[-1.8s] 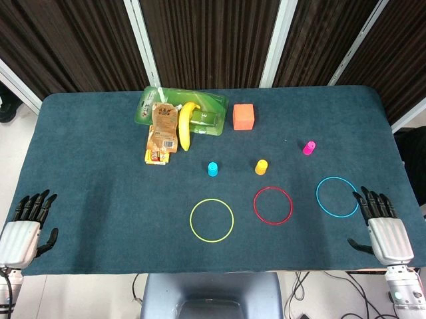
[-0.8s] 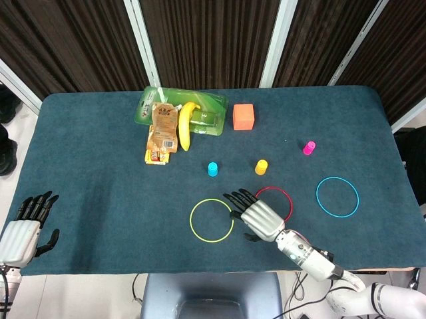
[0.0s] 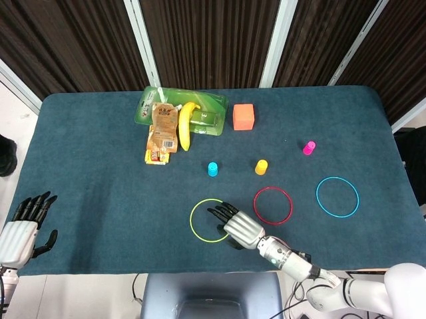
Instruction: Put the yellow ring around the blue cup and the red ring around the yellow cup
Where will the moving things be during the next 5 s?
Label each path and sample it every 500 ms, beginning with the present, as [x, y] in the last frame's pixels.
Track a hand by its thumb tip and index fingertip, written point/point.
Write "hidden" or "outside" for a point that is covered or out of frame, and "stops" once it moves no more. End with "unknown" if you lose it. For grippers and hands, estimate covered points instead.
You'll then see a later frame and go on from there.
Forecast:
yellow ring: [212, 220] [212, 220] [211, 222] [211, 221] [213, 211] [215, 189] [212, 171] stops
right robot hand: [229, 239]/[218, 227] [226, 238]/[218, 227] [224, 236]/[218, 227] [223, 236]/[218, 228] [223, 225]/[219, 218] [225, 204]/[220, 197] [227, 190]/[216, 174] [254, 210]/[242, 190] [281, 226]/[272, 210] [287, 228]/[280, 213] [282, 224]/[278, 212]

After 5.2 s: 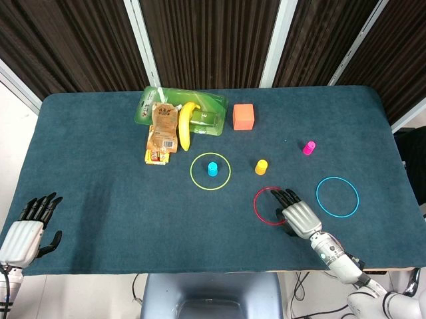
red ring: [273, 205] [273, 205] [273, 205] [269, 201] [256, 185] [262, 164] [266, 170] stops
left robot hand: [60, 231]/[62, 197] [59, 233]/[61, 198] [58, 232]/[60, 197] [58, 232]/[60, 198] [58, 232]/[59, 198] [58, 232]/[61, 198] [59, 232]/[61, 198] [63, 234]/[65, 200] [65, 235]/[69, 202] stops
right robot hand: [281, 223]/[277, 212] [280, 221]/[276, 212] [280, 221]/[276, 212] [280, 217]/[276, 205] [268, 202]/[265, 191] [271, 181]/[268, 169] [278, 186]/[269, 157] [308, 225]/[299, 200] [334, 230]/[333, 215] [337, 222]/[336, 210] [342, 220]/[341, 209]

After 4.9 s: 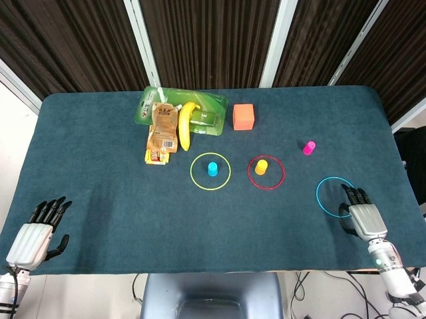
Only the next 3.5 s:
blue ring: [337, 197] [337, 197] [337, 197] [337, 197] [339, 197] [341, 196] [339, 185] [324, 152]
right robot hand: [341, 220]/[340, 209] [345, 221]/[344, 209] [344, 220]/[342, 209] [343, 219]/[342, 209] [342, 220]/[341, 209] [341, 220]/[340, 209] [338, 210]/[337, 199] [324, 176]/[324, 165]

